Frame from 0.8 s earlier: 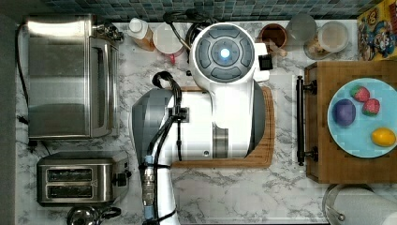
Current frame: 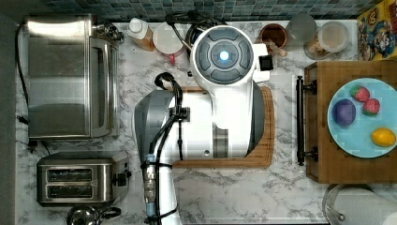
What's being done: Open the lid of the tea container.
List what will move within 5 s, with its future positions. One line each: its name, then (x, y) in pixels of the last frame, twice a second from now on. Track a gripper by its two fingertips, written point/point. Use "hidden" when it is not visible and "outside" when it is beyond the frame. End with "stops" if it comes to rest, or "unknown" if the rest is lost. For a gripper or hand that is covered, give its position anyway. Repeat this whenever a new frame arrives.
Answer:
gripper: (222, 80)/(217, 76) (232, 99)/(227, 95) (256, 118)/(243, 104) (265, 137)/(246, 115) (266, 129)/(248, 108) (271, 130)/(254, 109) (269, 134)/(253, 113) (260, 135)/(244, 116) (258, 136)/(243, 116) (257, 135)/(243, 116) (262, 131)/(248, 111)

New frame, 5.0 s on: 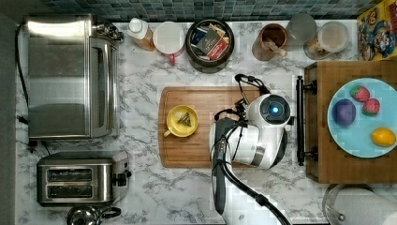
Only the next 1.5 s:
gripper: (262, 131)/(248, 111) (257, 128)/(250, 118) stops

